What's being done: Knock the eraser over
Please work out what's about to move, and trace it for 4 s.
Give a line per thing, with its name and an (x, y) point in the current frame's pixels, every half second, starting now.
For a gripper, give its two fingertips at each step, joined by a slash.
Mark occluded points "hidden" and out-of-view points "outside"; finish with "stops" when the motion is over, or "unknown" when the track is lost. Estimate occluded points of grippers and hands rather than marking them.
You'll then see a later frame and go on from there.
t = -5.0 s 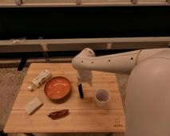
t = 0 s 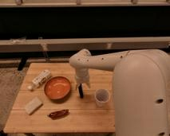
robot's right gripper: (75, 89)/(89, 86) (75, 88)/(89, 86) (75, 88)/(89, 85) (74, 88)/(88, 85) (74, 88)/(88, 85) (74, 88)/(88, 85) (74, 88)/(88, 85) (77, 87)/(91, 85) (80, 86)/(95, 85)

